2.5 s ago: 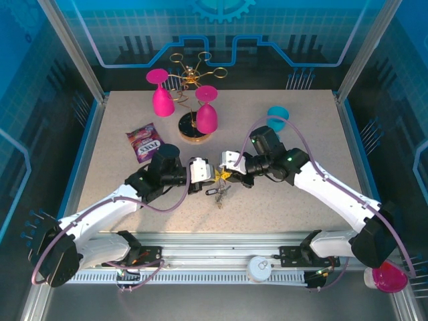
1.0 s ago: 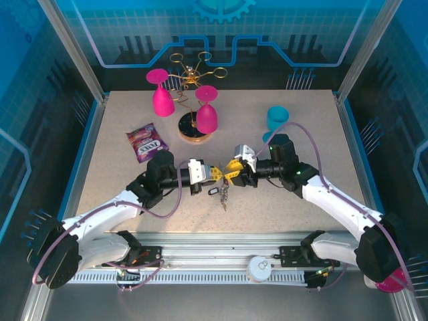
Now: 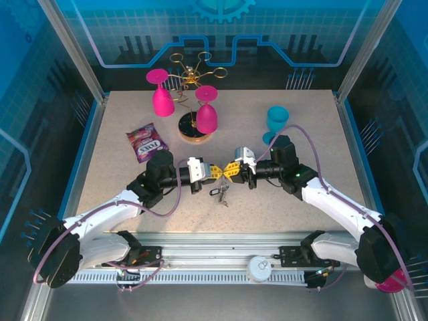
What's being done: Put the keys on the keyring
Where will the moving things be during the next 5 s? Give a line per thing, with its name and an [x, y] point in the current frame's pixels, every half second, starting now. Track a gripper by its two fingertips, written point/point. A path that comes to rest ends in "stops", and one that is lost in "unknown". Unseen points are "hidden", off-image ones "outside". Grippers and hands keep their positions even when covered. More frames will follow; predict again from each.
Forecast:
large metal keyring with tagged keys: [222, 184] [222, 184] [223, 185] [223, 185] [223, 185] [222, 184] [222, 183] [213, 182] [188, 183] [180, 182] [194, 186]
robot's left gripper: [222, 173]/[222, 173] [221, 170]/[221, 170] [220, 173]/[220, 174] [222, 174]/[222, 174] [222, 174]/[222, 174] [220, 175]/[220, 175] [220, 171]/[220, 172] [191, 151]/[208, 173] [130, 141]/[160, 143] [133, 146]/[161, 145] [133, 147]/[161, 146]
robot's right gripper: [224, 174]/[224, 172] [224, 171]/[224, 170] [227, 177]/[228, 169] [226, 180]/[228, 171] [225, 174]/[225, 172] [228, 172]/[228, 172] [227, 170]/[227, 169] [224, 168]/[224, 168] [176, 168]/[176, 167] [203, 183]/[203, 182] [235, 183]/[234, 180]

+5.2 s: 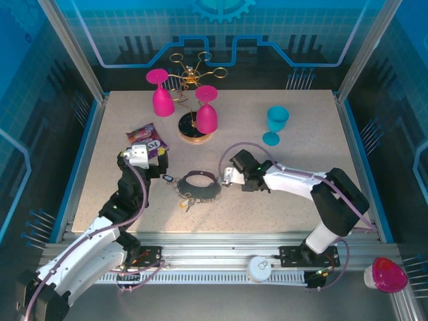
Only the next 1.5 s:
robot's left gripper: [131, 150]/[159, 149] [124, 156]/[150, 153] [140, 157]/[163, 157] [138, 149]/[160, 149]
robot's right gripper: [249, 179]/[249, 173] [276, 153]/[284, 149] [279, 156]/[289, 153] [278, 150]/[289, 147]

